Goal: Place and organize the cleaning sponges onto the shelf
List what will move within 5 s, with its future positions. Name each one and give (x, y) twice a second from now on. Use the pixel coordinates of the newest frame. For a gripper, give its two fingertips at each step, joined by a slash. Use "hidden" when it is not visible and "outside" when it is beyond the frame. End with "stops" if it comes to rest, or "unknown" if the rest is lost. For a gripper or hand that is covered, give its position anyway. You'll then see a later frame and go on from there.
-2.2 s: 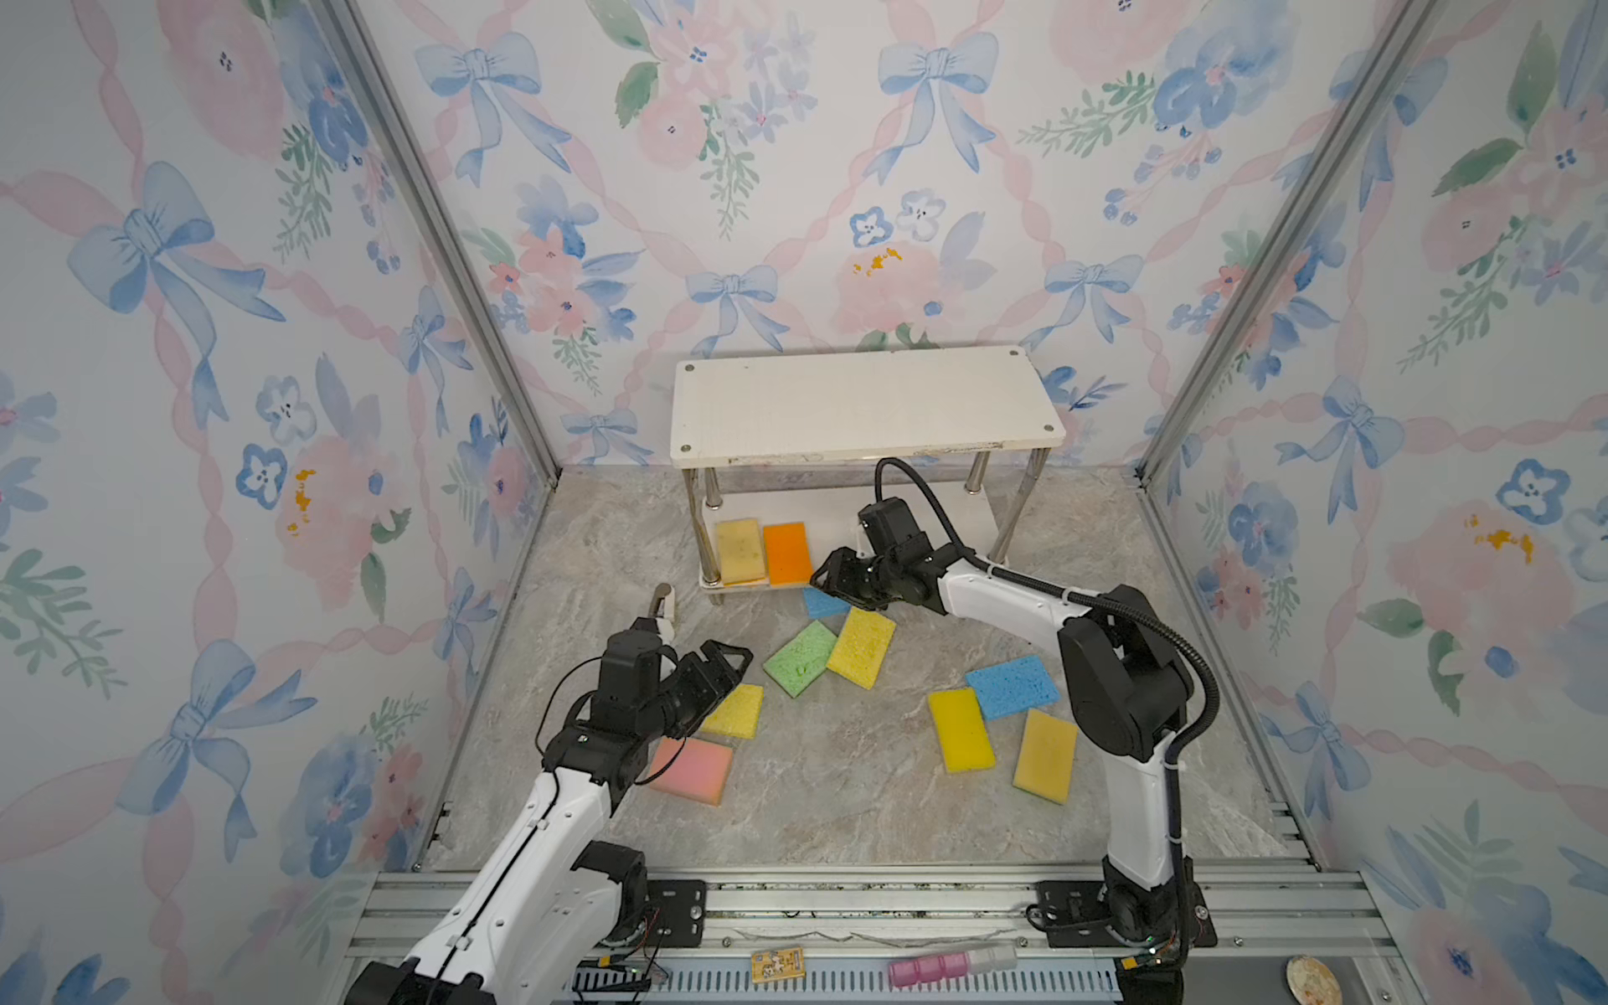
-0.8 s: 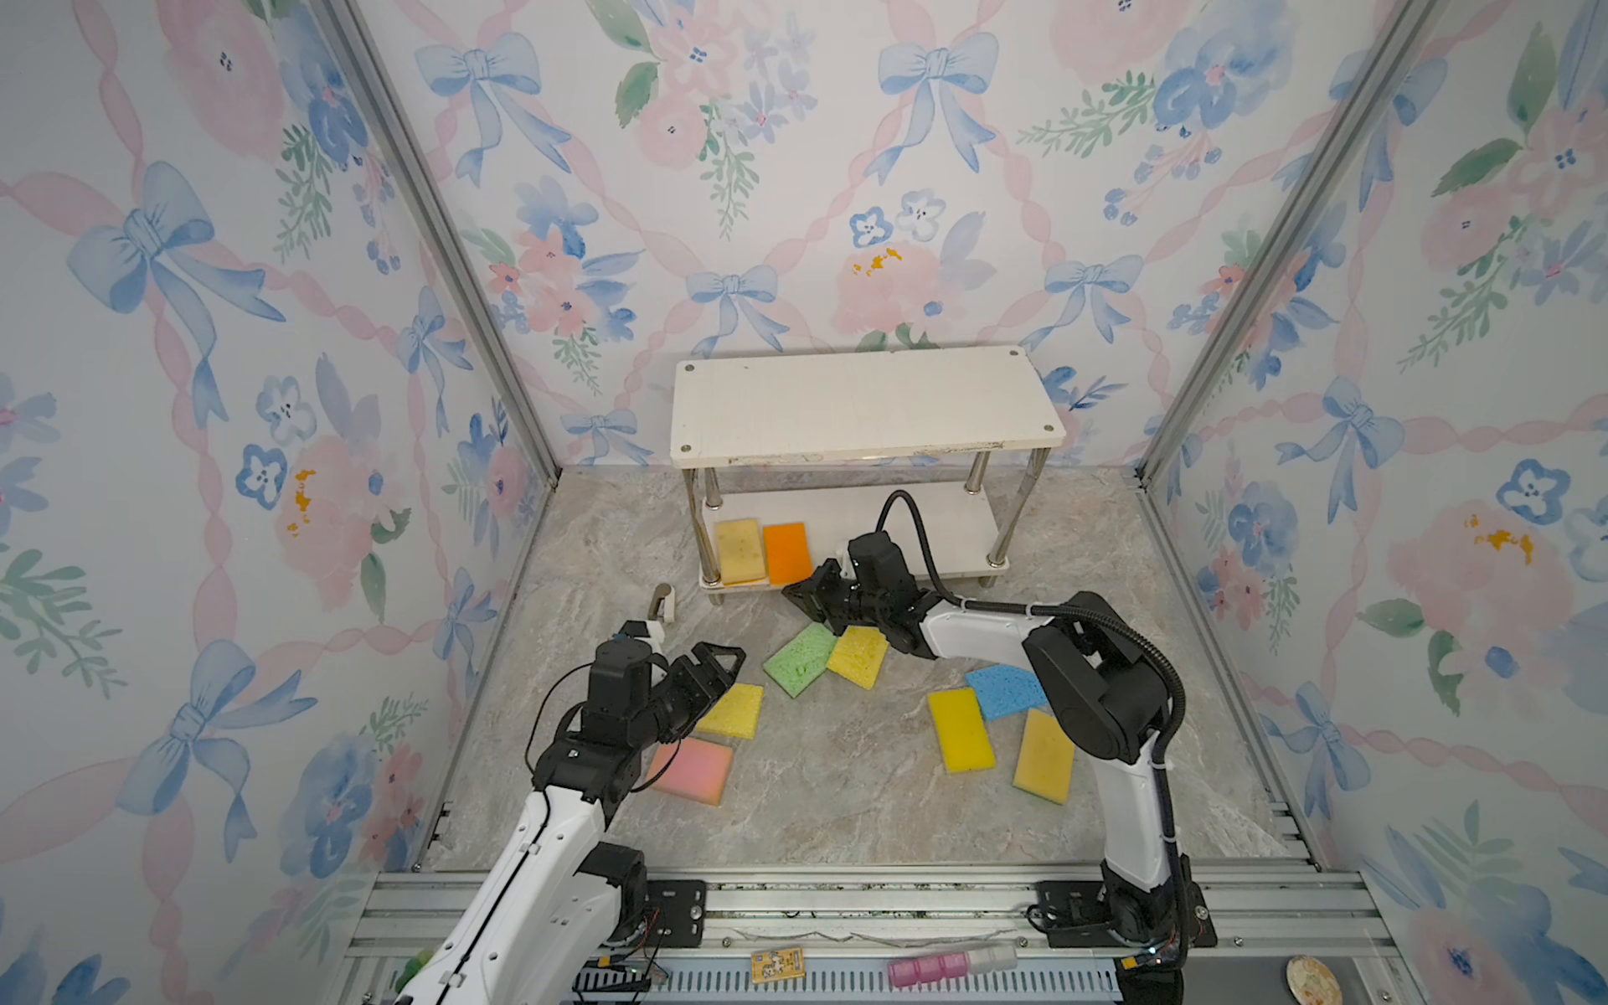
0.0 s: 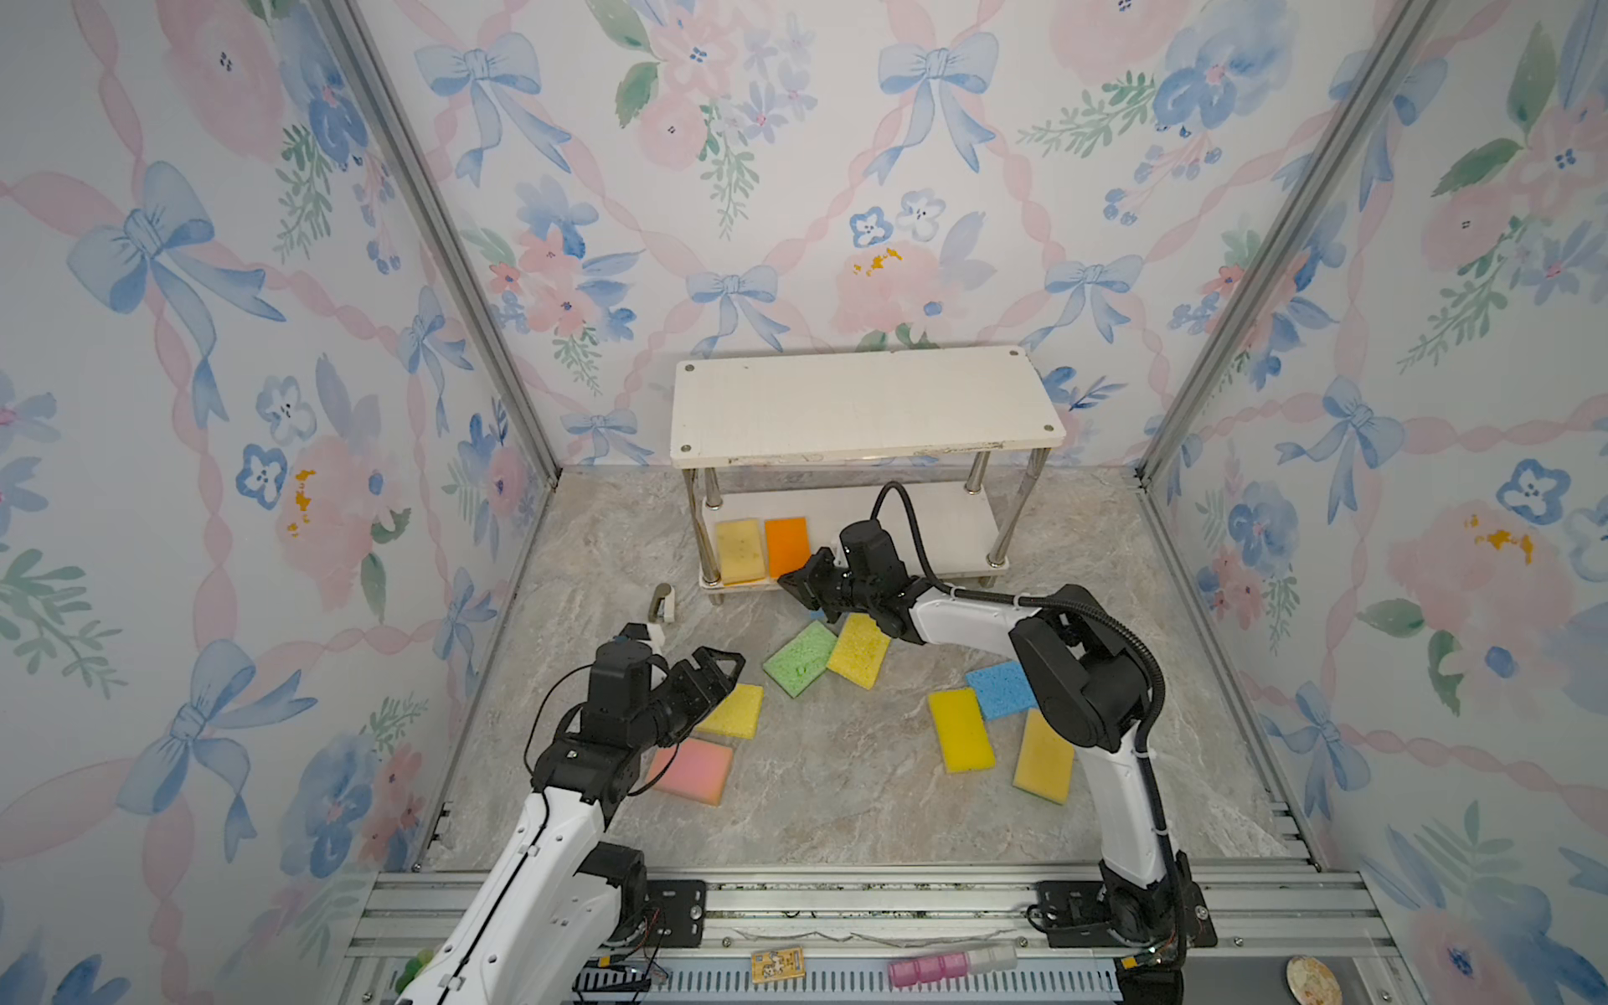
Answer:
robot's left gripper: (708, 694)/(742, 659) (707, 692)/(742, 657) (731, 691)/(778, 660) (757, 677)/(808, 655) (752, 673)/(802, 650) (749, 675)/(799, 650) (795, 650)/(837, 630) (828, 635)/(849, 619) (833, 633)/(843, 625) (833, 632)/(835, 631) (823, 623)/(824, 621)
robot's right gripper: (781, 579)/(781, 579) (783, 581)/(784, 582) (832, 609)/(851, 624) (879, 652)/(900, 667) (873, 659)/(888, 671) (873, 658)/(874, 658) (891, 644)/(892, 644) (882, 662)/(882, 662) (876, 662)/(876, 662) (877, 649)/(895, 654) (883, 642)/(906, 657)

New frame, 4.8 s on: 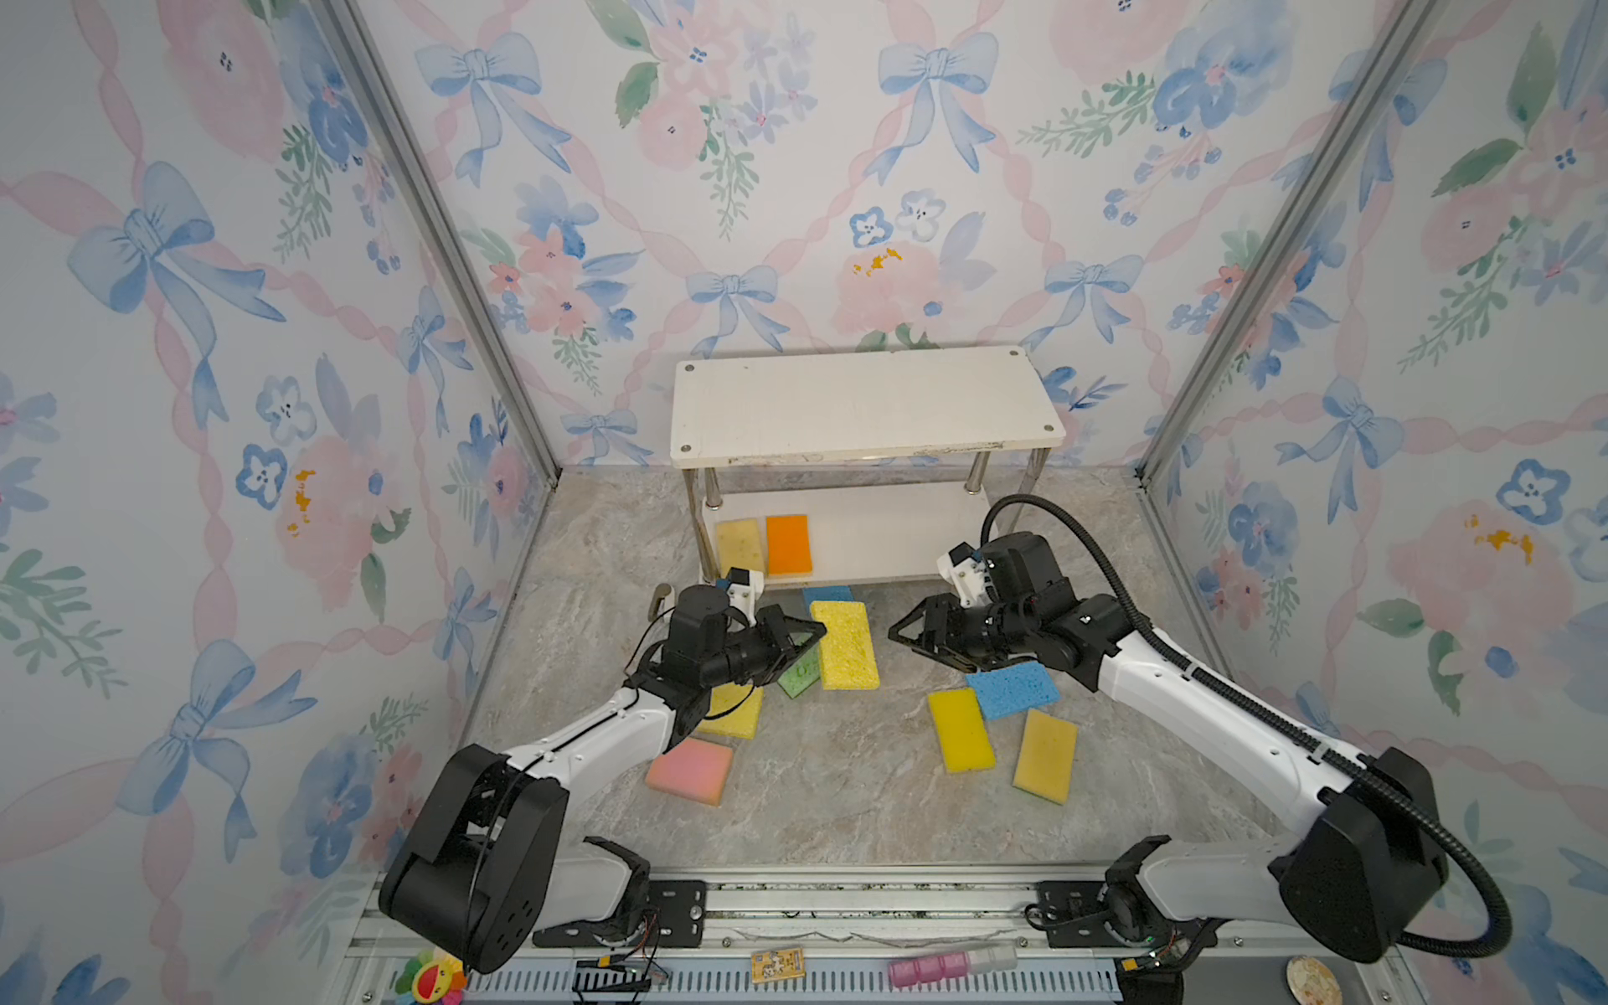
light yellow porous sponge: (844, 646) (844, 626) (838, 618) (834, 618) (834, 618) (832, 618) (845, 602) (859, 585) (852, 545) (839, 528) (835, 530)
robot's left gripper: (822, 632)/(824, 630) (820, 613)/(822, 611) (815, 608)/(816, 606) (814, 607)/(815, 605) (812, 607)/(813, 605) (810, 608)/(811, 605) (805, 617)/(812, 603) (771, 620)/(790, 586) (751, 644)/(776, 610) (750, 657)/(776, 621) (749, 661)/(775, 625)
robot's right gripper: (889, 635)/(912, 647) (870, 641)/(891, 657) (864, 641)/(879, 653) (857, 645)/(871, 656) (855, 646)/(871, 657) (859, 652)/(865, 656) (869, 646)/(869, 646) (890, 614)/(890, 615) (873, 572)/(873, 572) (860, 553)/(861, 553) (856, 556)/(856, 556)

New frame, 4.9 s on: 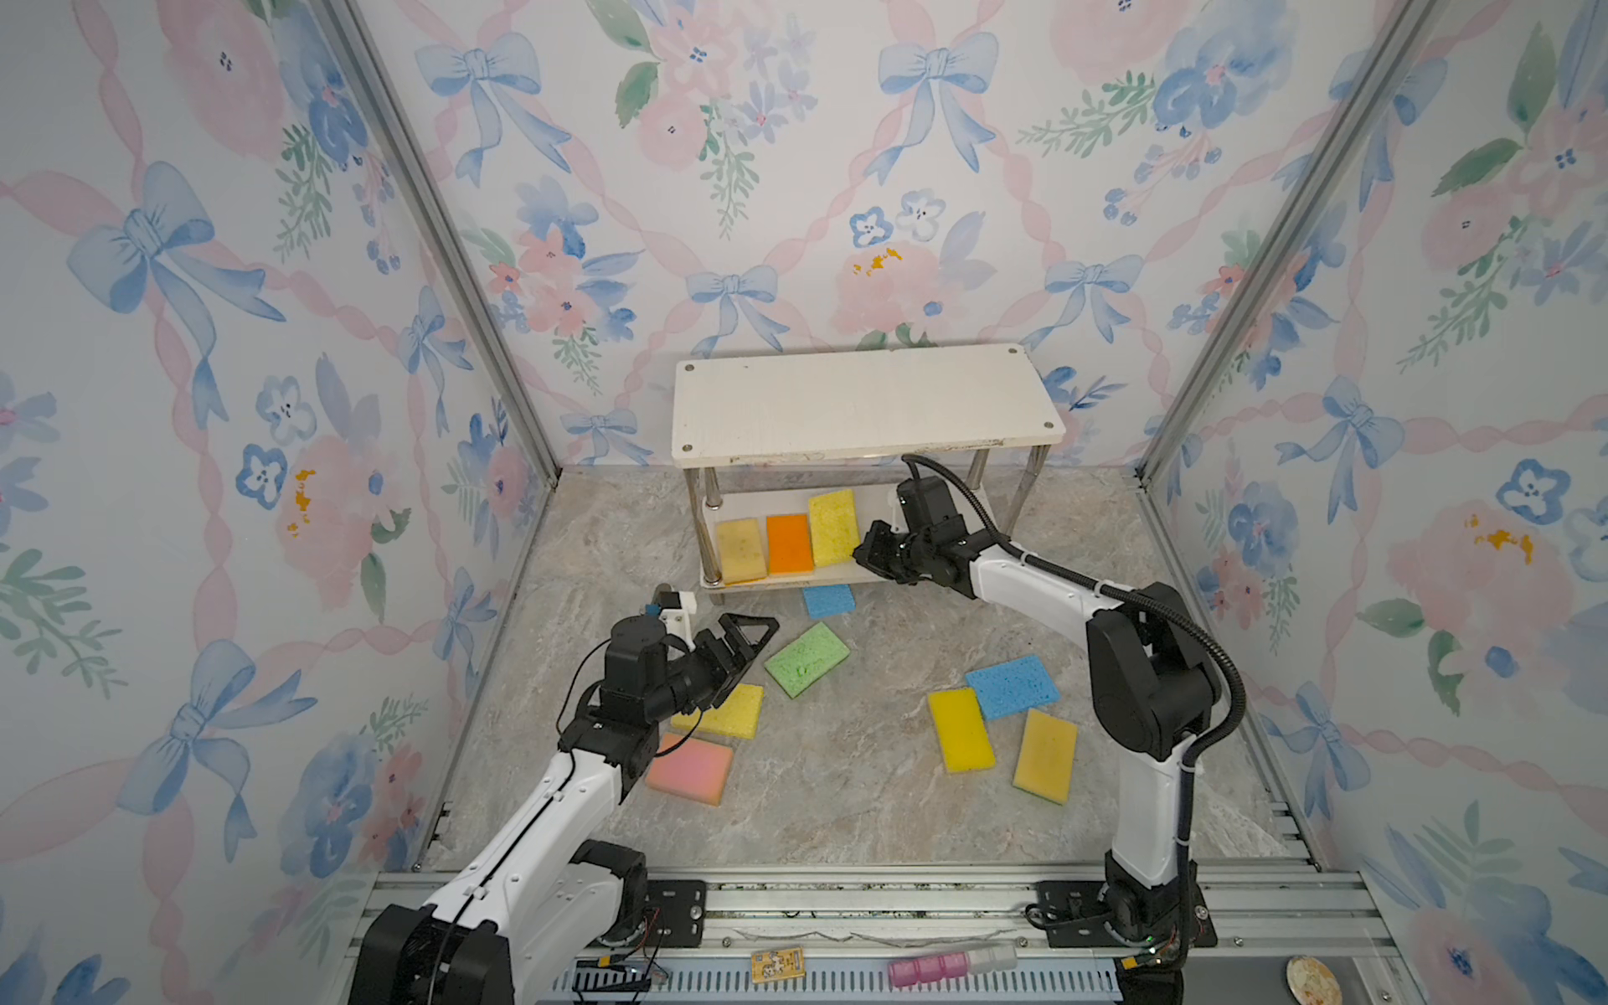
bright yellow smooth sponge: (960, 729) (960, 729) (960, 729) (960, 729) (959, 729) (958, 729) (956, 726) (928, 693) (894, 673) (880, 665) (874, 652)
robot's left gripper: (749, 661)/(776, 624) (747, 661)/(773, 624) (752, 666)/(781, 630) (801, 687)/(842, 664) (850, 694)/(897, 680) (847, 693)/(893, 680) (846, 699)/(893, 684) (858, 700)/(900, 684) (877, 691)/(892, 685) (860, 671)/(865, 669) (860, 654)/(864, 651)
robot's right gripper: (856, 552)/(856, 552) (848, 557)/(871, 568) (869, 580)/(898, 592) (921, 679)/(954, 684) (980, 744)/(1009, 748) (969, 744)/(992, 748) (973, 746)/(979, 747) (946, 706)/(948, 707) (906, 696)/(908, 696) (894, 692)/(915, 700) (882, 671)/(901, 684)

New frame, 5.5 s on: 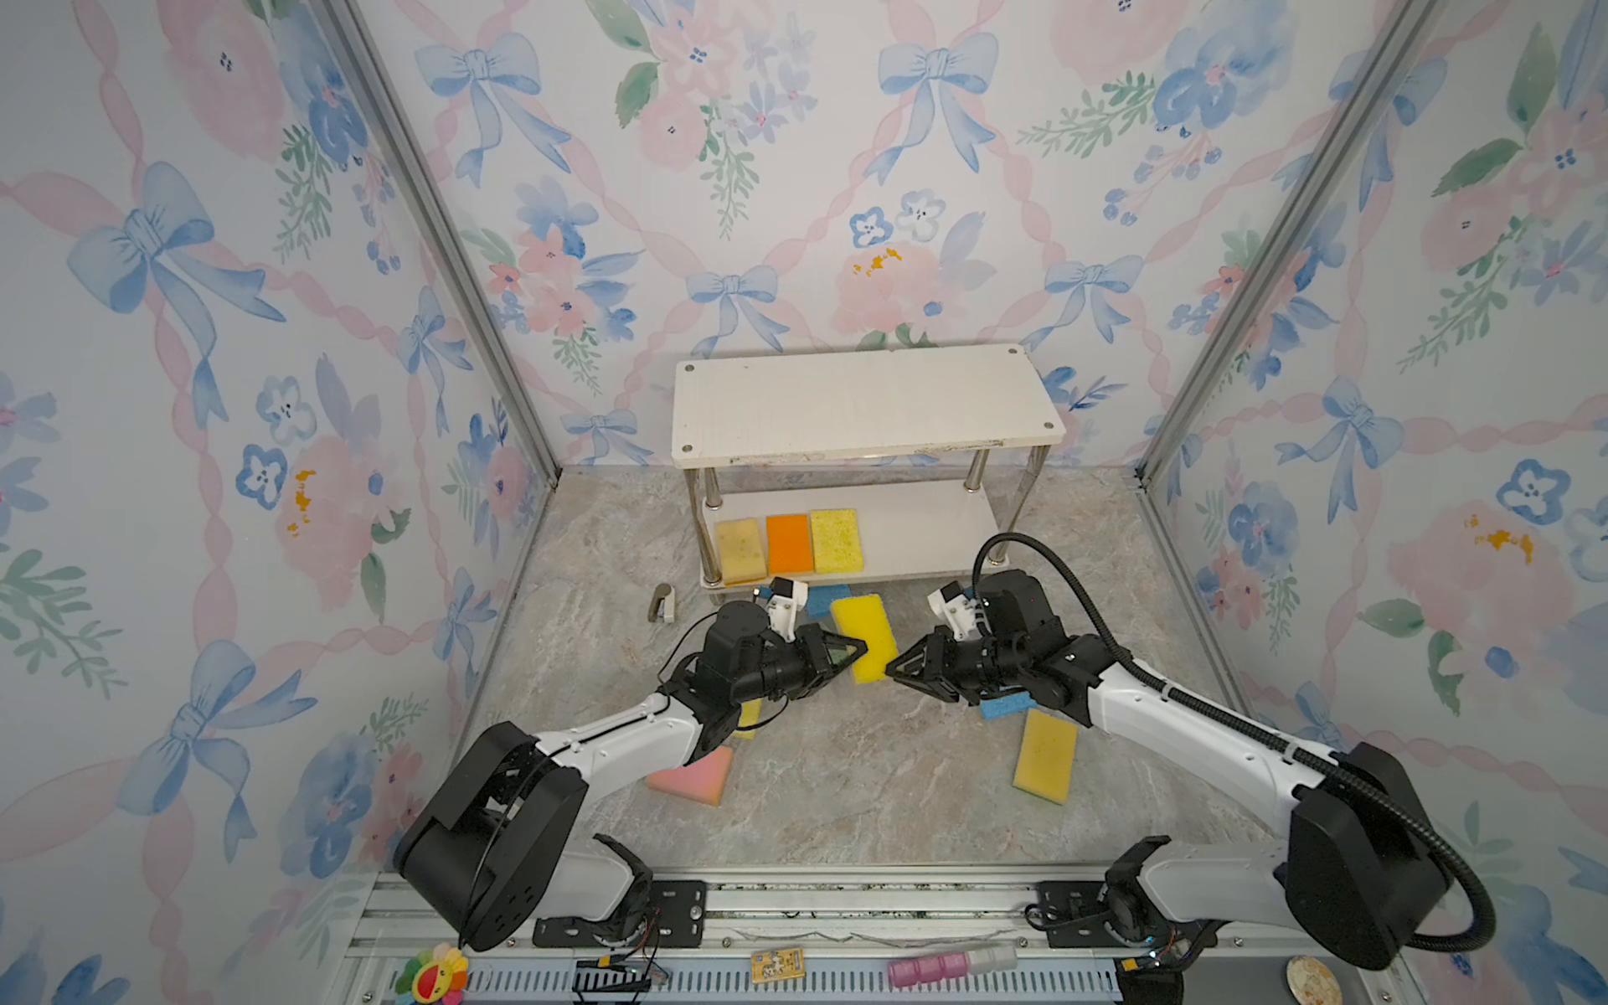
bright yellow smooth sponge: (867, 638) (867, 638) (869, 641) (900, 573) (892, 545) (882, 533) (887, 523) (882, 537) stops
robot's left gripper: (862, 651)/(866, 648) (862, 651)/(866, 648) (849, 666)/(877, 638) (809, 664)/(833, 634) (785, 671)/(813, 639) (767, 672)/(794, 638) (767, 674)/(794, 641) (765, 676)/(792, 642) (764, 675)/(791, 641) (804, 691)/(842, 666) (818, 687)/(859, 665)
robot's right gripper: (886, 671)/(893, 677) (890, 674)/(891, 675) (897, 675)/(898, 675) (921, 606)/(922, 607) (911, 576)/(911, 576) (899, 562)/(899, 563) (902, 551)/(903, 552) (894, 555)/(908, 563) (909, 570)/(939, 586) (991, 651)/(1039, 692) (1023, 684)/(1069, 736)

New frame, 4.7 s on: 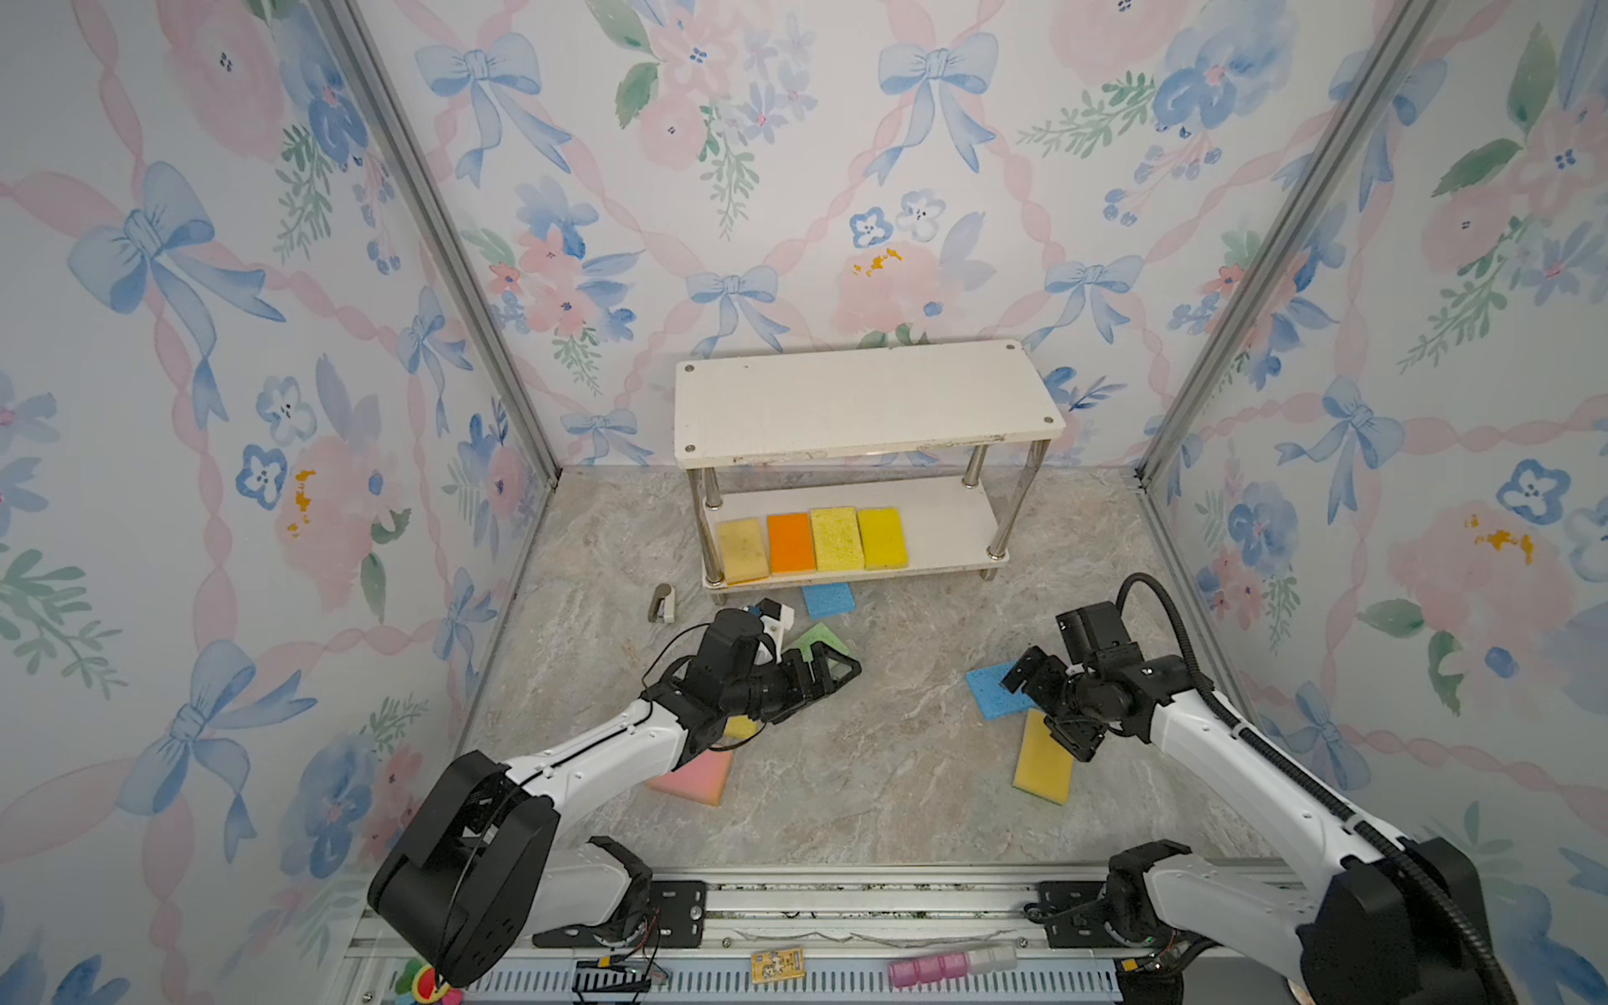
blue sponge: (1013, 686) (1013, 686) (1013, 686) (987, 680) (966, 677) (964, 678) (961, 678) (950, 658) (922, 656) (890, 660) (882, 662)
robot's left gripper: (818, 691)/(858, 668) (818, 685)/(858, 664) (800, 682)/(838, 658) (791, 679)/(828, 654) (788, 679)/(825, 654) (790, 685)/(827, 659) (790, 681)/(827, 656) (800, 676)/(836, 651) (854, 658)/(882, 639) (864, 646)/(877, 637) (868, 644)/(870, 643)
robot's right gripper: (1004, 683)/(1052, 732) (1029, 677)/(1074, 728) (1016, 664)/(1062, 711) (992, 634)/(1038, 677) (946, 626)/(989, 657) (961, 666)/(995, 682) (962, 682)/(984, 691) (966, 671)/(967, 672) (921, 660)/(921, 660) (899, 666)/(899, 666) (896, 666)/(910, 669)

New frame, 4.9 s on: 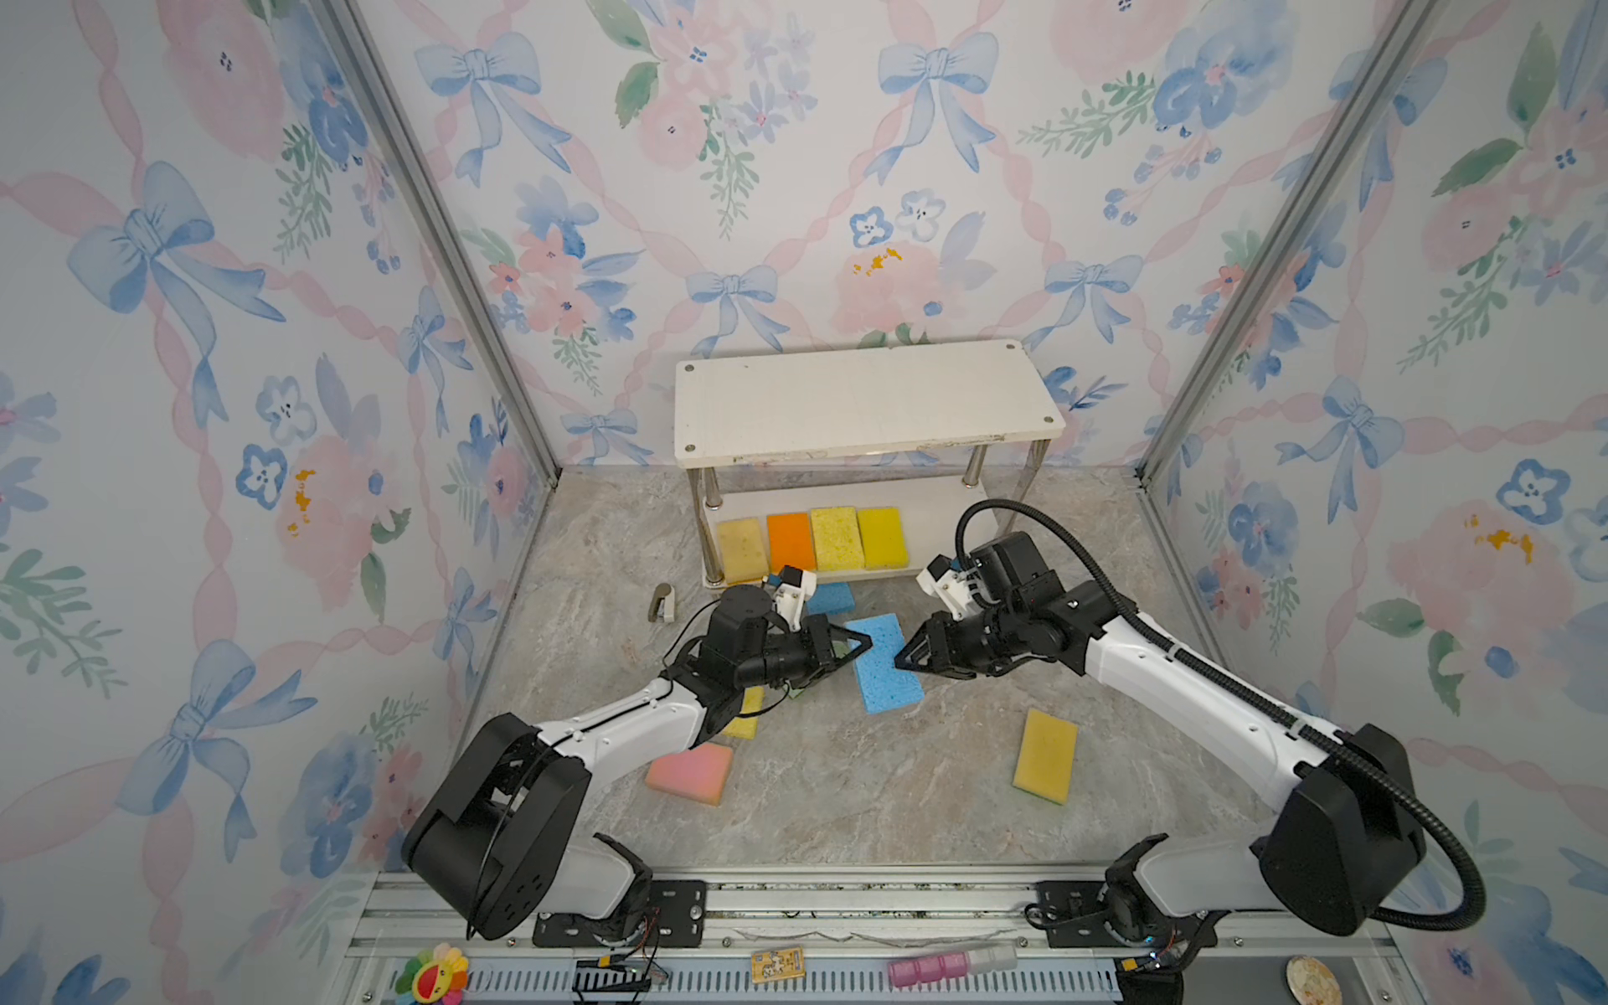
blue sponge: (882, 661) (879, 660) (875, 657) (871, 655) (871, 653) (889, 640) (951, 575) (947, 538) (936, 526) (933, 526) (927, 538)
robot's left gripper: (868, 644)/(870, 643) (863, 640)/(864, 639) (860, 638)/(862, 636) (859, 637)/(861, 636) (859, 635)/(861, 634) (848, 639)/(866, 622) (808, 631)/(828, 608) (784, 647)/(806, 620) (772, 658)/(797, 629) (718, 663)/(747, 628) (717, 669)/(747, 632)
robot's right gripper: (895, 664)/(907, 666) (899, 679)/(920, 687) (895, 682)/(915, 691) (889, 684)/(906, 693) (893, 689)/(899, 692) (911, 678)/(912, 678) (969, 610)/(969, 610) (967, 566)/(968, 566) (959, 555)/(960, 555) (952, 550)/(953, 550) (940, 554)/(957, 557)

